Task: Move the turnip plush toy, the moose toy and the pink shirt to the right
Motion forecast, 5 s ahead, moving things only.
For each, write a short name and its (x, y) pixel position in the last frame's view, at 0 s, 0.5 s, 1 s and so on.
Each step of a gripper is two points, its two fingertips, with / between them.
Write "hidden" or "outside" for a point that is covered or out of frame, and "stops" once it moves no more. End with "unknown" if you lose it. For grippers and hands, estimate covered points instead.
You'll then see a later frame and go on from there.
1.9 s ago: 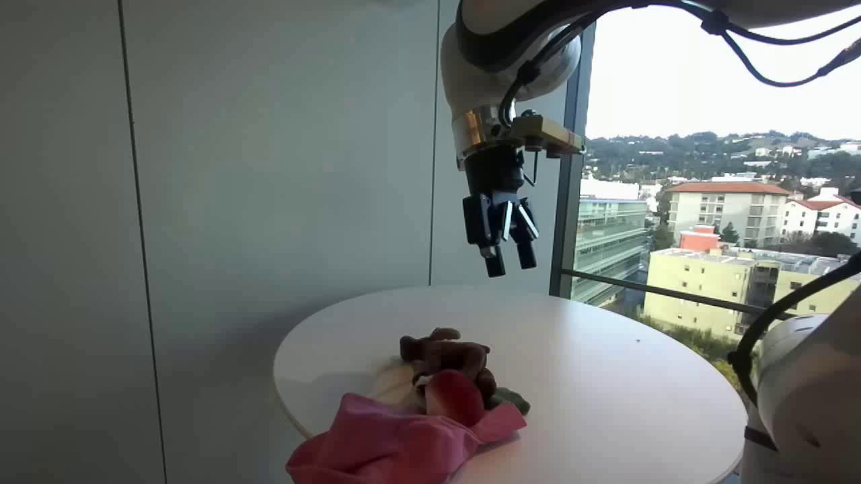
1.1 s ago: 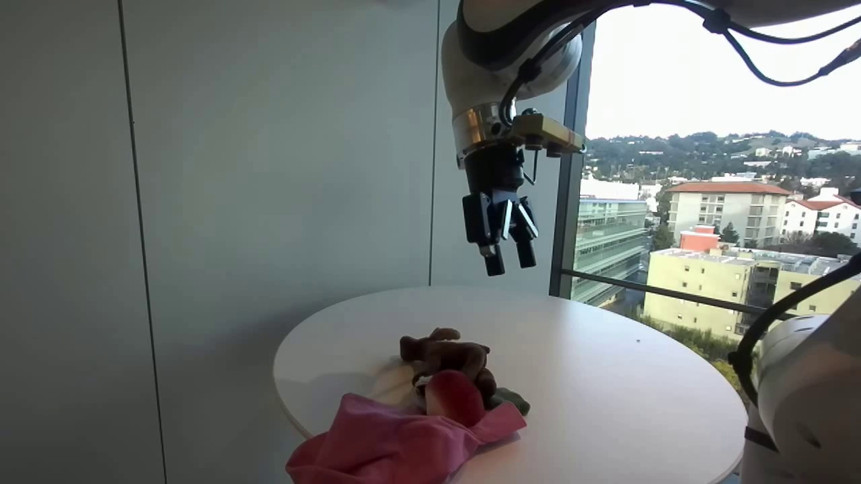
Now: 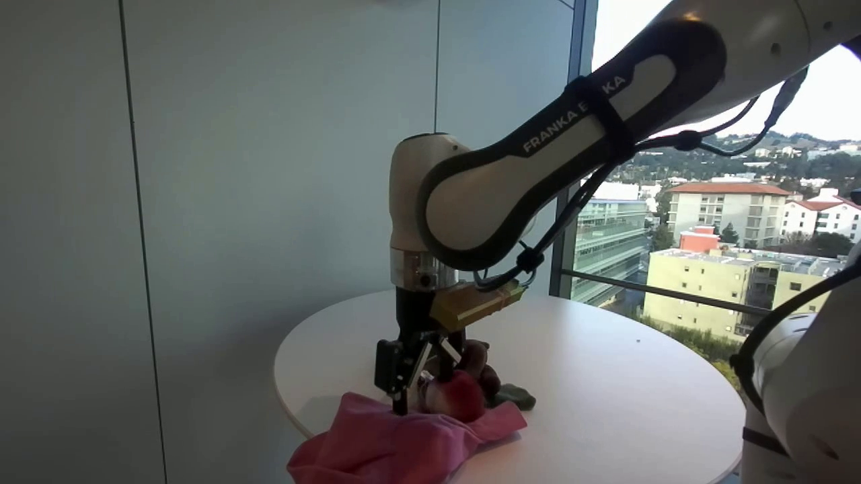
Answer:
turnip plush toy: (474, 398) (491, 402) (509, 406) (504, 378) (484, 287) (484, 271) (506, 283) (533, 300) (560, 316) (556, 325) (548, 333)
brown moose toy: (452, 362) (456, 364) (461, 365) (459, 362) (445, 319) (448, 314) (453, 321) (458, 329) (464, 336) stops
pink shirt: (397, 445) (411, 448) (426, 451) (432, 455) stops
gripper: (443, 382)/(401, 410) (473, 359)/(439, 394) (507, 397)/(486, 422) (500, 385)/(493, 392) (477, 265)/(471, 269) (479, 255)/(474, 260) (525, 269)/(520, 275) (548, 297)/(542, 301) (563, 304)/(553, 312) (518, 271)/(486, 284) (457, 288)/(414, 294)

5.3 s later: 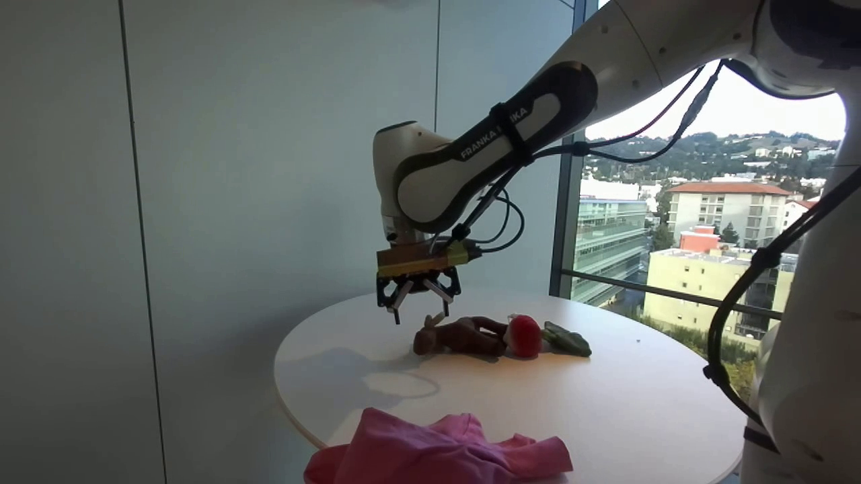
brown moose toy: (461, 337) (461, 337) (461, 337) (461, 336) (462, 334) (467, 317) (497, 287) (554, 268) (555, 289) (555, 310) (556, 317)
gripper: (444, 313)/(400, 321) (448, 323)/(406, 335) (449, 332)/(407, 341) (456, 344)/(415, 354) (438, 342)/(418, 345) (432, 337)/(425, 338) (476, 246)/(470, 247) (532, 256)/(526, 259) (555, 289)/(541, 294) (531, 276)/(495, 281) (474, 247)/(432, 243)

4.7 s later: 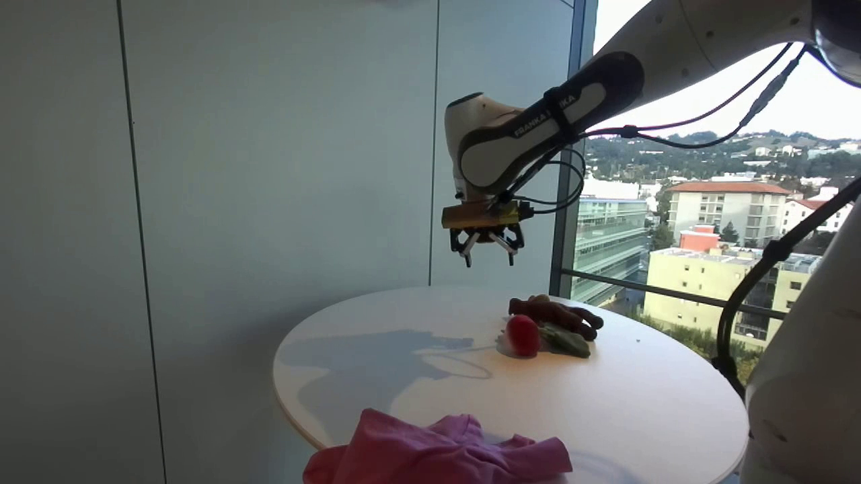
pink shirt: (433, 456) (433, 456) (433, 456) (433, 456) (433, 456) (433, 456) (433, 457) (433, 428) (432, 399) (488, 289) (545, 293)
gripper: (509, 262)/(470, 264) (463, 249)/(419, 242) (434, 281)/(386, 267) (446, 310)/(394, 293) (506, 358)/(460, 360) (499, 418)/(459, 451) (455, 433)/(405, 459) (454, 451)/(428, 468) (441, 377)/(435, 380) (484, 272)/(478, 274) (537, 276)/(531, 278)

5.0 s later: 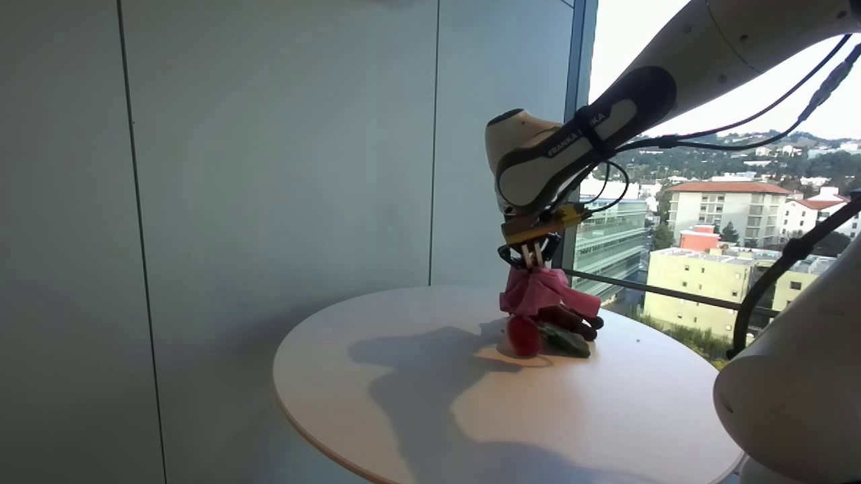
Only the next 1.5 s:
pink shirt: (545, 293) (562, 331) stops
gripper: (537, 276)/(531, 278) (573, 293)/(553, 296) (543, 255)/(504, 252) (506, 225)/(463, 212)

